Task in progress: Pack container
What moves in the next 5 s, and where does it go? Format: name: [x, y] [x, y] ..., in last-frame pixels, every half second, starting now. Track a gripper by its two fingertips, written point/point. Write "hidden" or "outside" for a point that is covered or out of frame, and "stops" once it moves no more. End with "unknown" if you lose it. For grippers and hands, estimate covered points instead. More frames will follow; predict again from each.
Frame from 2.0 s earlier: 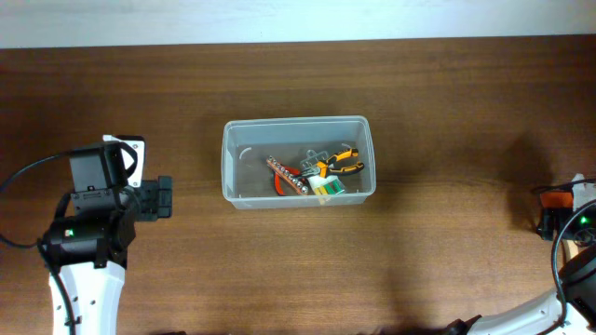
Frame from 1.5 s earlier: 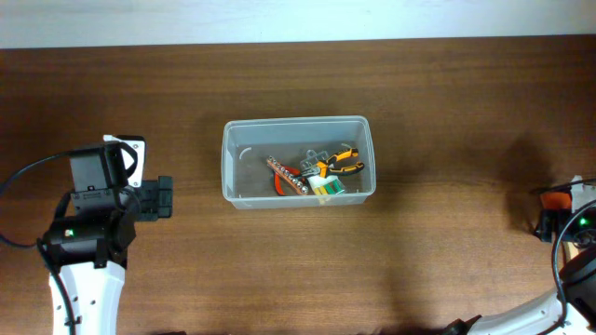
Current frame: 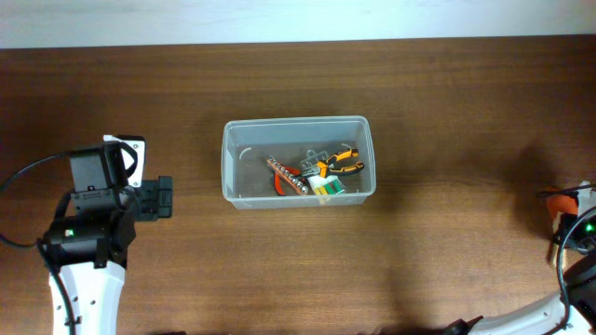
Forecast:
orange scraper with wooden handle: [563, 220] [549, 195] [505, 123] [428, 87] [321, 108] [294, 128] [288, 147] [279, 161] [275, 170] stops
right gripper: [557, 236]/[577, 231] [550, 212]/[562, 207] [511, 141]/[523, 135] [441, 105]/[450, 96] [341, 120]/[345, 109] [316, 138]/[319, 127] [308, 154]/[310, 143] [300, 165]/[301, 154] [299, 172]/[294, 152] [299, 126]/[310, 124] [326, 80]/[346, 100]

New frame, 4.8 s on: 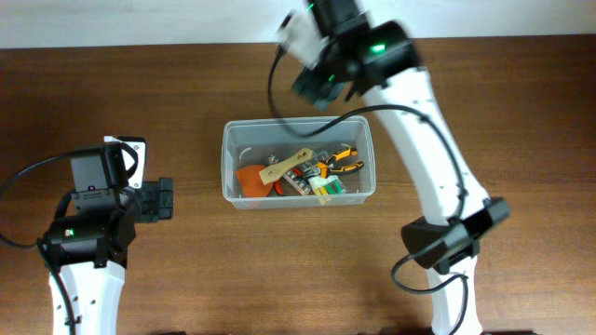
right gripper: [300, 91]/[323, 104] [365, 63]/[380, 93] [412, 57]/[421, 91] [460, 51]/[462, 88] [500, 50]/[496, 91] [512, 69]/[506, 114] [503, 94]/[498, 139] [463, 138]/[472, 185] [436, 206]/[477, 276] [437, 206]/[480, 271] [441, 201]/[495, 241]

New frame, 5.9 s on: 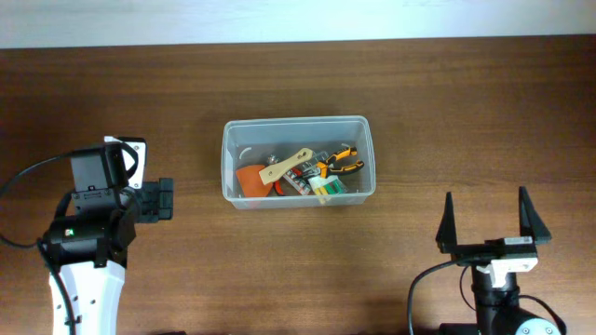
left gripper: [97, 184]/[169, 182] [97, 184]/[169, 182] [97, 184]/[169, 182] [97, 184]/[169, 182] [97, 184]/[169, 182] [97, 184]/[169, 182] [94, 186]/[167, 184] [82, 194]/[157, 191] [82, 217]/[161, 216] [84, 204]/[159, 201] [108, 204]/[175, 201]
right gripper: [449, 192]/[522, 186] [439, 196]/[506, 190] [428, 200]/[490, 194] [418, 205]/[474, 198] stops

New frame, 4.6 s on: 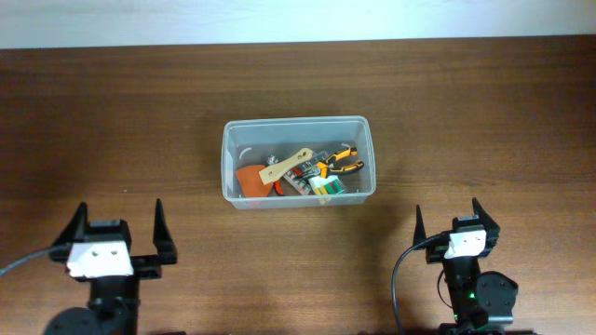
left gripper: [84, 202]/[158, 199] [112, 204]/[177, 202] [122, 201]/[184, 200] [119, 200]/[183, 199] [125, 203]/[187, 202] [138, 209]/[194, 206] [144, 212]/[197, 208] stops

